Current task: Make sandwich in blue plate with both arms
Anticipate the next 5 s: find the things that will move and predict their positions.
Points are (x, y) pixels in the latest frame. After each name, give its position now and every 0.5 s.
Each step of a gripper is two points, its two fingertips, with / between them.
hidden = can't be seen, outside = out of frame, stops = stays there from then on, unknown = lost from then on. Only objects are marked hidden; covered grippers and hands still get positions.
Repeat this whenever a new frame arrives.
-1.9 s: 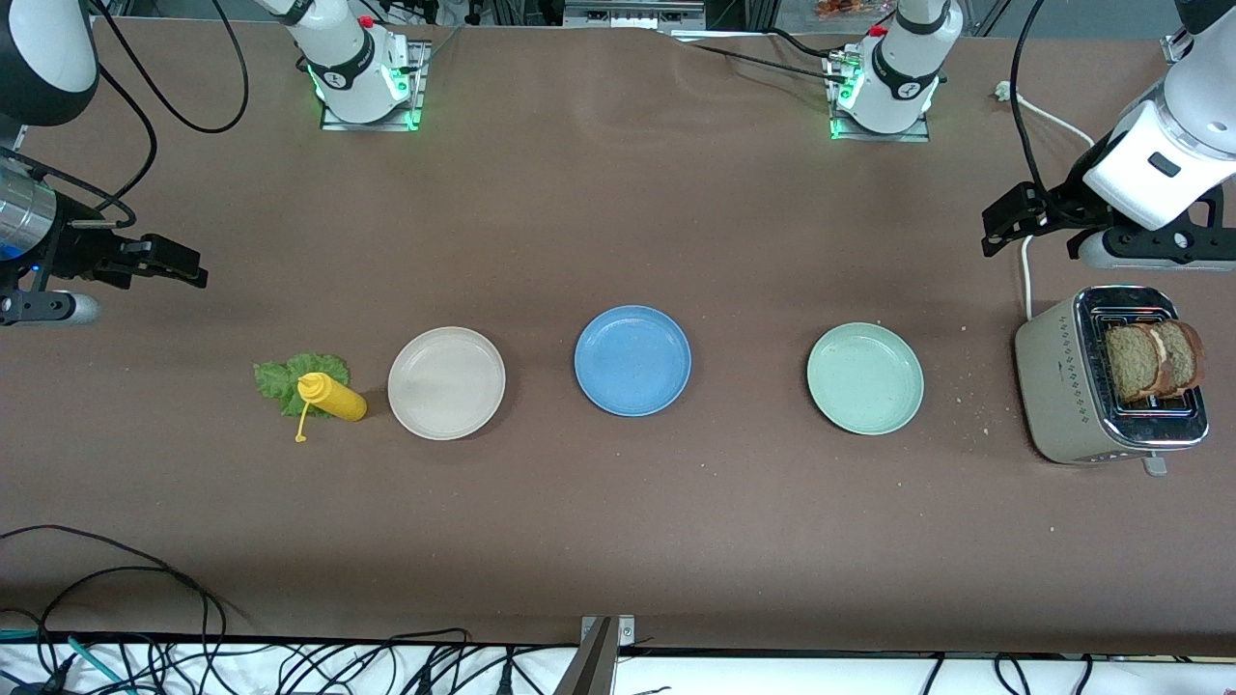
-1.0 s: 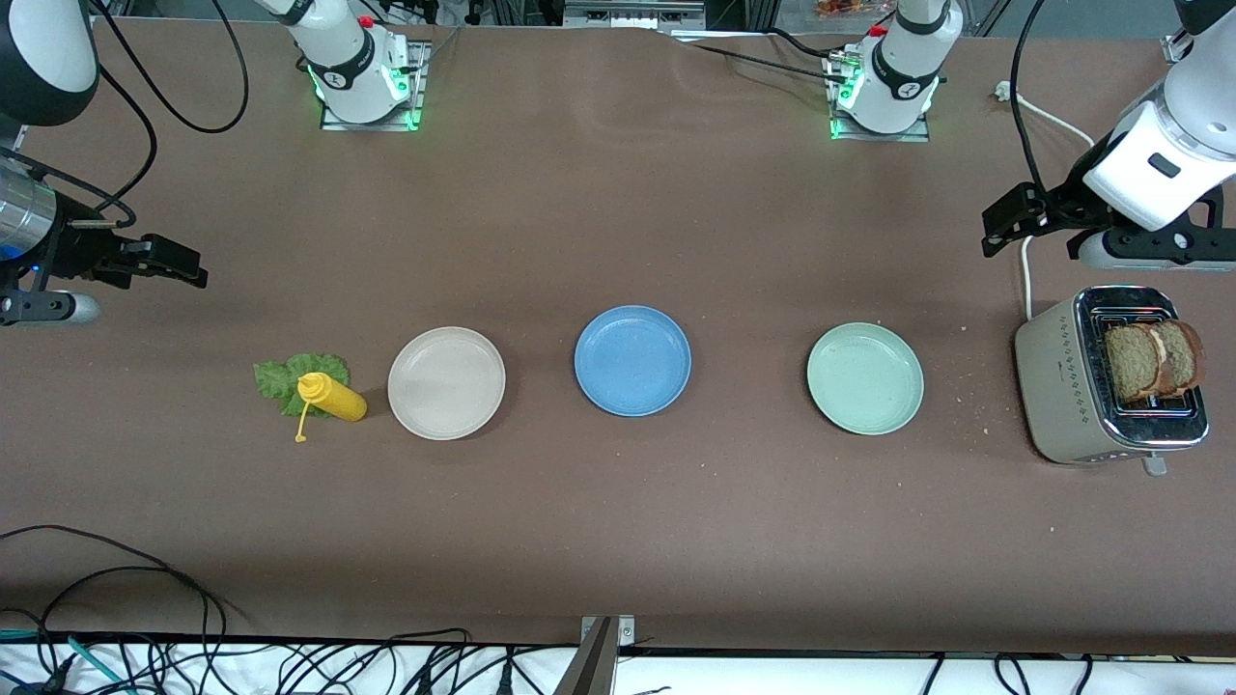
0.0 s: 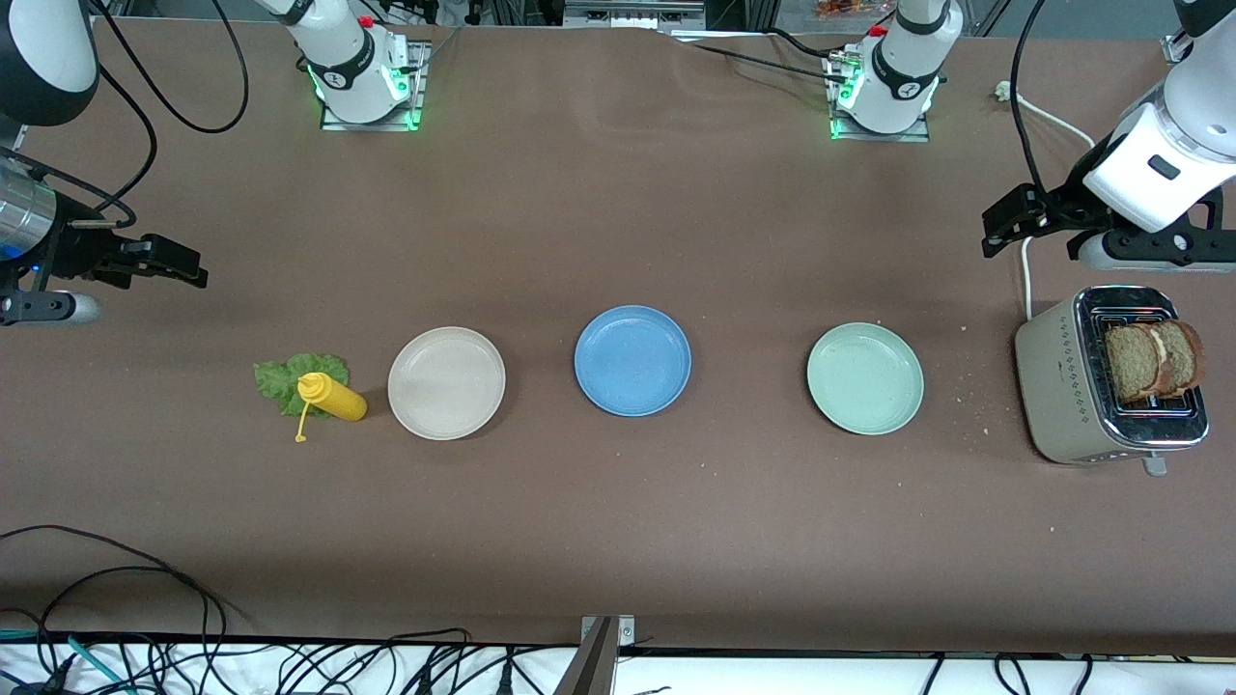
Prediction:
brown bread slice: (1134, 363) (1134, 363) (1134, 363) (1134, 363) (1134, 363) (1134, 363) (1131, 360) (1122, 356) (1056, 342) (962, 324) (756, 313)
robot's left gripper: (988, 249)/(1066, 251) (982, 256)/(1058, 258) (1038, 300)/(1110, 292) (1108, 335)/(1176, 332) (1123, 348)/(1186, 346) (1116, 351)/(1171, 348) (1116, 352)/(1136, 351) (1131, 344)/(1139, 344) (1152, 313)/(1160, 314) (1012, 301)/(1019, 304) (774, 282)/(780, 284)
robot's right gripper: (130, 281)/(200, 280) (131, 281)/(201, 280) (131, 282)/(201, 281) (139, 284)/(209, 282) (152, 288)/(221, 285) (184, 287)/(253, 280) (188, 284)/(256, 277) (171, 287)/(242, 280) (170, 289)/(242, 283) stops

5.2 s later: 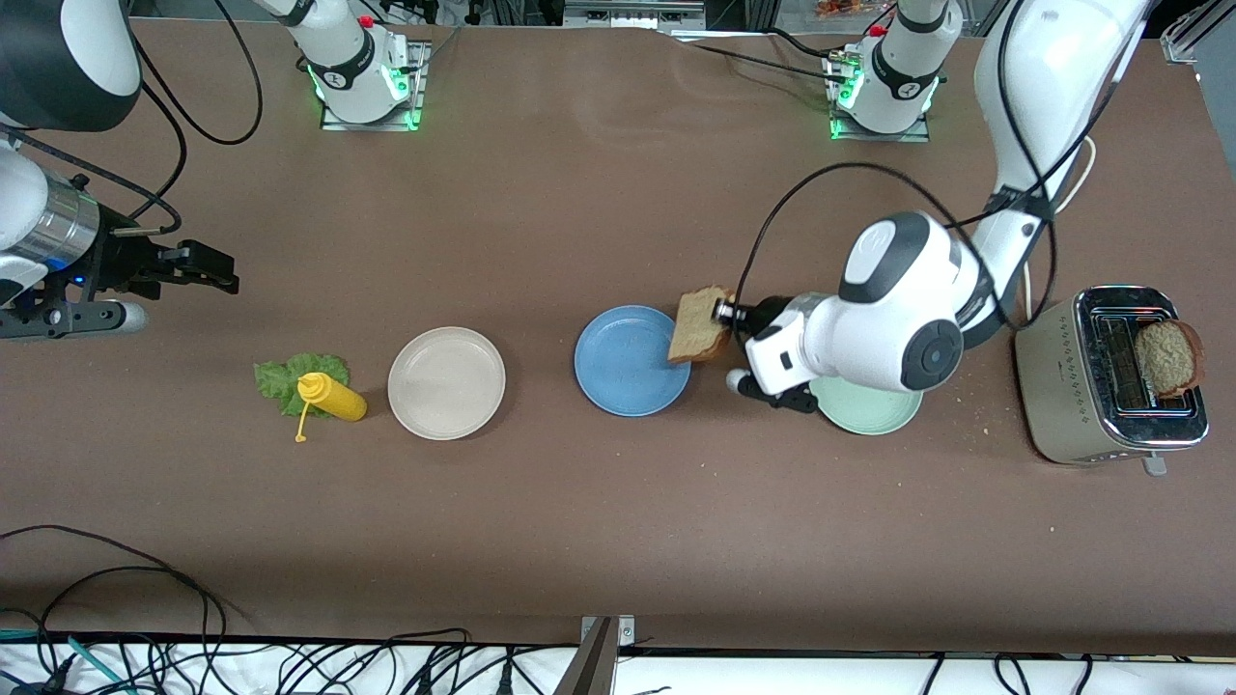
brown bread slice: (699, 326) (643, 342) (622, 339) (633, 353) stops
robot's left gripper: (721, 308)/(726, 309) (653, 337)/(657, 338) (638, 329)/(642, 330) (646, 340)/(668, 345) (668, 350)/(708, 365) (722, 350)/(770, 374) (839, 324)/(903, 350) (939, 311)/(1017, 328) (965, 298)/(1043, 312) (994, 264)/(1076, 272) (1012, 229)/(1094, 235)
robot's right gripper: (159, 292)/(231, 287) (160, 292)/(232, 287) (165, 292)/(236, 287) (165, 292)/(235, 287) (160, 292)/(231, 287) (140, 305)/(210, 304) (134, 315)/(206, 311) (137, 332)/(206, 330) (184, 364)/(248, 360) (195, 388)/(252, 381) (237, 399)/(288, 393)

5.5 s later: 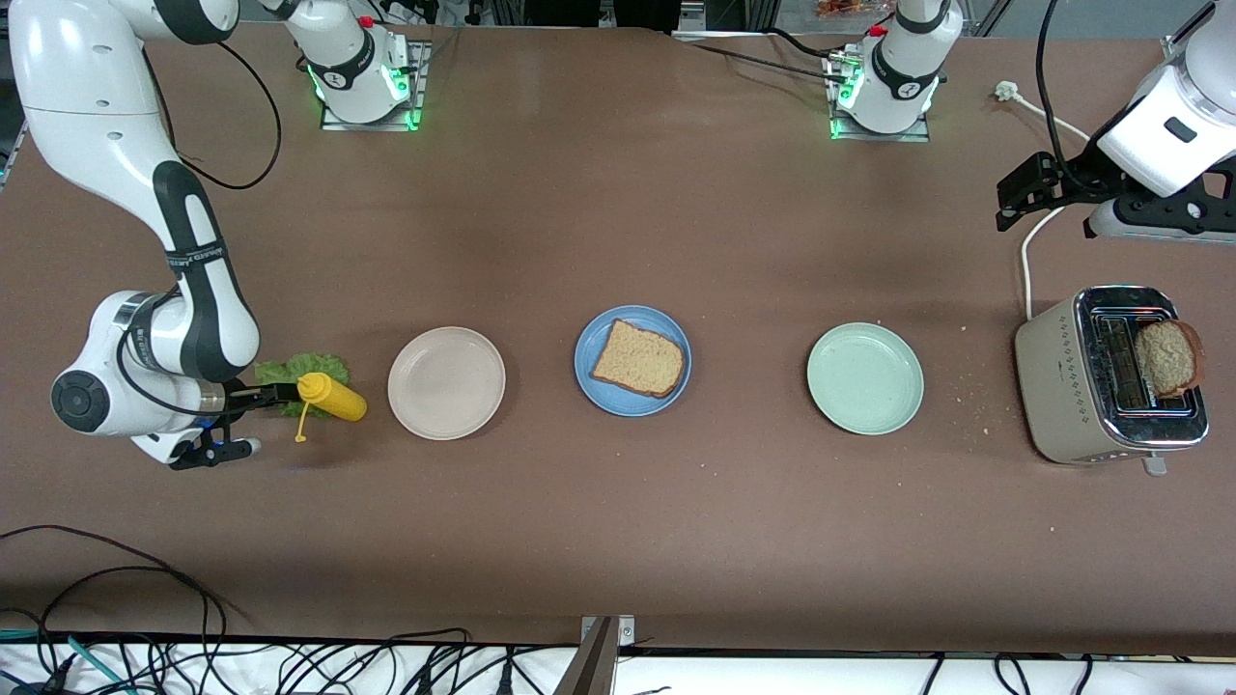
green lettuce leaf: (301, 382) (297, 382) (296, 387) (295, 389) (289, 391) (280, 396) (270, 396) (254, 381) (235, 350) (294, 325) (443, 322)
robot's right gripper: (250, 403)/(292, 395) (266, 402)/(277, 399) (252, 385)/(253, 385) (276, 394)/(292, 389) (267, 400)/(308, 389) (272, 409)/(306, 395) (282, 407)/(288, 404) (262, 399)/(268, 396) (221, 361)/(228, 357) (284, 342)/(291, 340) (451, 341)/(458, 340)

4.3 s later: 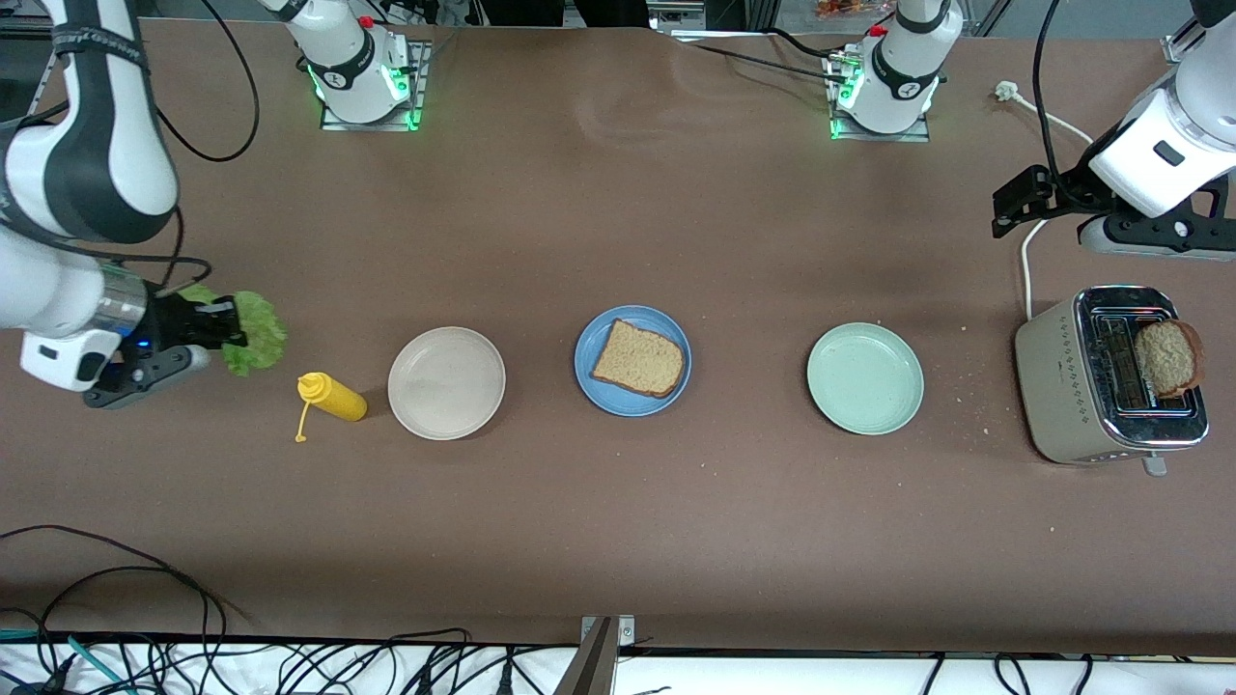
green lettuce leaf: (240, 328) (410, 319) (501, 329) (587, 341) (633, 349) stops
robot's left gripper: (998, 229)/(1076, 235) (1008, 231)/(1086, 236) (1008, 231)/(1085, 236) (1007, 232)/(1084, 237) (1006, 233)/(1084, 237) (1007, 233)/(1084, 237) (1009, 233)/(1086, 238) (1009, 233)/(1086, 238) (1013, 233)/(1090, 237) (1070, 244)/(1146, 240) (1057, 248)/(1133, 245)
robot's right gripper: (238, 343)/(245, 340) (403, 337)/(410, 336) (533, 354)/(540, 354) (603, 359)/(609, 360) (624, 346)/(630, 347) (591, 358)/(628, 367) (569, 364)/(622, 373) (467, 374)/(526, 367) (357, 390)/(410, 362) (277, 394)/(315, 350) (222, 381)/(244, 328)

